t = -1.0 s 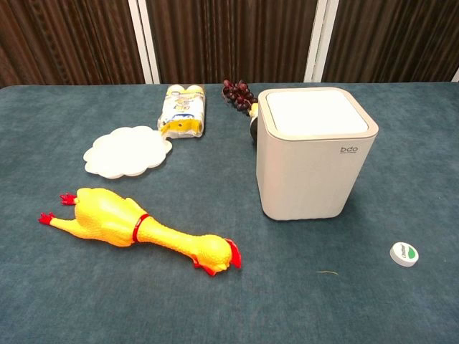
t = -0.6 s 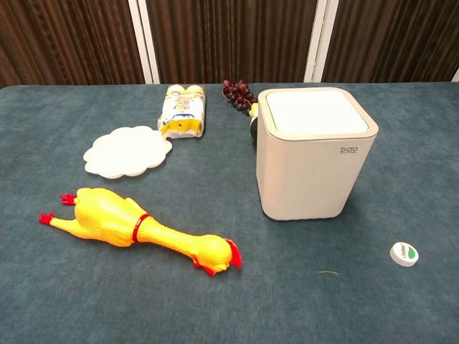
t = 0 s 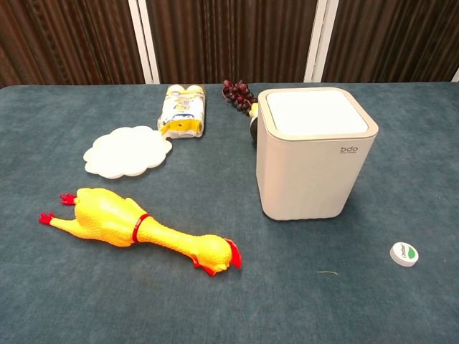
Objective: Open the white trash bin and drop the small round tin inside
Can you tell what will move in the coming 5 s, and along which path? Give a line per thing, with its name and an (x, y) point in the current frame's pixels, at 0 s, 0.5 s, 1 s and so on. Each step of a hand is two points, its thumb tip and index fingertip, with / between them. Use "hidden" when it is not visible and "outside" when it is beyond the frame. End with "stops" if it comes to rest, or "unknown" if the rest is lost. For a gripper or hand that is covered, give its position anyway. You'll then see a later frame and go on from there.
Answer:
white trash bin with hinged lid: (312, 150) (312, 150) (311, 150) (308, 148) (307, 142) (305, 130) stops
black and white robot hand: outside (454, 117)/(407, 78) (431, 135)/(362, 101) (415, 144)/(345, 112) (427, 141)/(360, 108) (454, 131)/(393, 96) outside (458, 254)/(442, 216) (451, 253)/(422, 218) (429, 259)/(401, 227) (425, 269)/(397, 239)

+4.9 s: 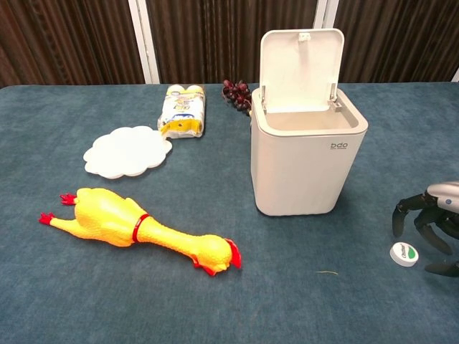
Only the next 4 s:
small round white and green tin: (404, 254) (406, 256) (412, 254) (417, 223) (413, 110) (347, 87) hidden hidden hidden
black and white robot hand: (426, 268)/(397, 236) (421, 272)/(399, 246) (420, 266)/(405, 244) (423, 235)/(413, 212) (417, 124)/(411, 98) (350, 98)/(346, 75) (374, 100)/(360, 50) (403, 103)/(381, 32) outside

